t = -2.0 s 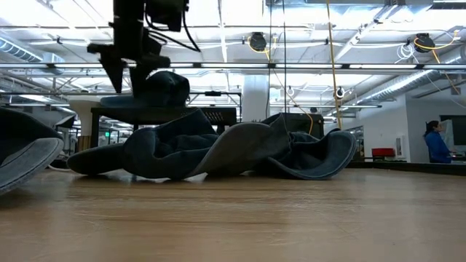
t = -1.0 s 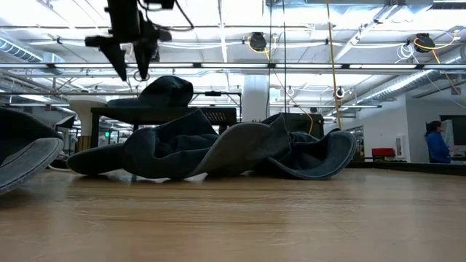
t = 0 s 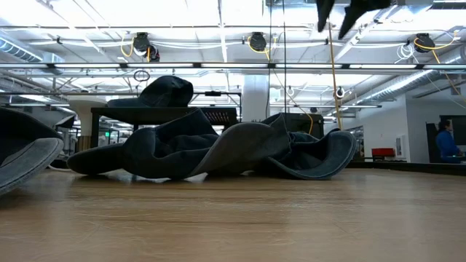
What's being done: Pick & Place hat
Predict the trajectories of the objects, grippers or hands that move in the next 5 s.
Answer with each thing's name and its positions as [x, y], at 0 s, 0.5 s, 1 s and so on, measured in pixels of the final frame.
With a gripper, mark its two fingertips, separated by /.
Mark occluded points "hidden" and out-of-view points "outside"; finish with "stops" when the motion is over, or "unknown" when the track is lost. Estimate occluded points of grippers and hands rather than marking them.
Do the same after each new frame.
dark teal baseball cap: [307, 154] [307, 154] [307, 154] [307, 153] [301, 124] [293, 77] [284, 30] [272, 9] [258, 6] [244, 4] [241, 3]
navy blue baseball cap: [157, 148] [157, 148] [157, 148] [153, 148] [159, 149] [171, 150] [183, 152] [188, 152] stops
gray baseball cap: [242, 146] [242, 146] [242, 146] [240, 145] [249, 144] [268, 146] [287, 148] [295, 148] stops
robot's right gripper: [320, 36]/[339, 42] [312, 94]/[343, 103] [315, 139]/[347, 151] [330, 148]/[339, 152] [356, 110]/[357, 110] [354, 63]/[354, 63] [321, 27]/[321, 27] outside outside outside outside

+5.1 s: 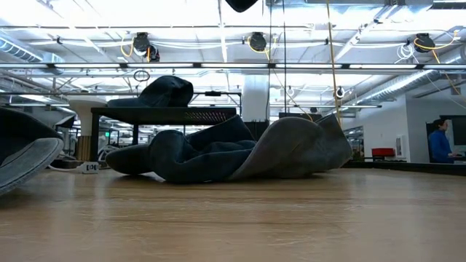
dark teal baseball cap: [241, 3] [240, 3] [226, 5] [213, 8] [205, 10] [198, 12] [183, 25] [167, 39] [151, 52] [144, 55] [135, 56]
robot's left gripper: outside outside outside outside outside outside outside [155, 19]/[156, 19] [147, 24]/[149, 24] [147, 25]/[149, 25] [147, 37]/[149, 37]
robot's right gripper: outside outside outside outside outside outside outside outside [270, 3]/outside [274, 9]/[275, 4] [278, 14]/[279, 9]

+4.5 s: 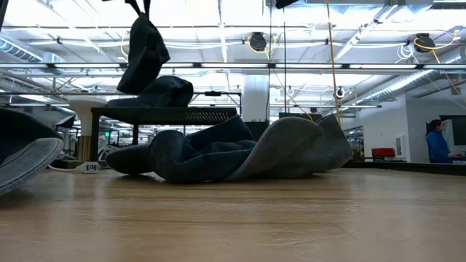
dark teal baseball cap: [144, 55] [135, 56] [127, 56] [130, 70] [142, 79] [148, 83] [153, 87] stops
robot's left gripper: [147, 25]/[149, 25] [147, 37]/[149, 37] [131, 26]/[133, 25] [145, 42]/[147, 42] [166, 59]/[168, 58] [175, 74]/[177, 74] [174, 82]/[188, 81] [168, 61]/[188, 56] [171, 30]/[182, 12] [154, 14]/outside [153, 77]/[126, 72]
robot's right gripper: [274, 9]/[275, 4] [278, 14]/[279, 9] [276, 11]/[276, 7] [275, 10]/[276, 7] [275, 10]/[276, 7] [272, 7]/[273, 6] [272, 7]/[273, 6] [272, 7]/[273, 6] [276, 11]/[276, 10] [281, 16]/[280, 15] [281, 16]/[280, 15]

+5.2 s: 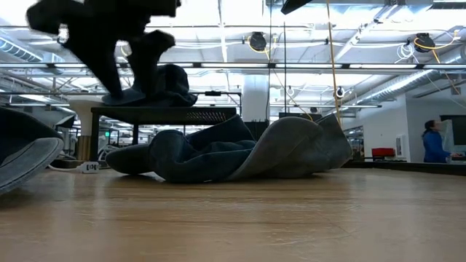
navy blue baseball cap: [188, 152] [188, 152] [187, 153] [187, 154] [187, 153] [206, 80] [197, 25] hidden hidden hidden hidden
robot's left gripper: [150, 101]/[120, 103] [155, 129]/[124, 143] [156, 148]/[126, 165] [158, 151]/[134, 165] [147, 158]/[144, 160] [179, 77]/[179, 77] outside outside outside outside outside
robot's right gripper: [281, 16]/[280, 15] [281, 16]/[280, 15] [281, 16]/[281, 15] [281, 16]/[280, 15] [280, 15]/[280, 15] [280, 15]/[280, 15] [281, 17]/[282, 16] [276, 12]/[281, 15] outside outside outside

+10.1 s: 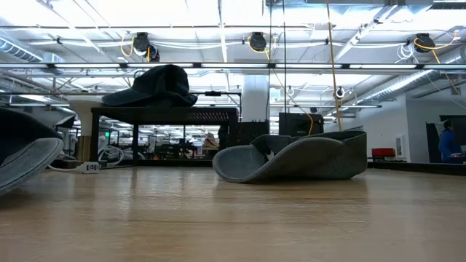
navy blue baseball cap: hidden [169, 15] [234, 9] [194, 14] [166, 23] [157, 37] [134, 40] [153, 54] [155, 51] [153, 54] [147, 62]
robot's left gripper: outside outside outside outside outside outside [140, 5]/[140, 5] [151, 16]/[151, 16] [153, 14]/[153, 14] [152, 15]/[152, 15] [144, 35]/[144, 35]

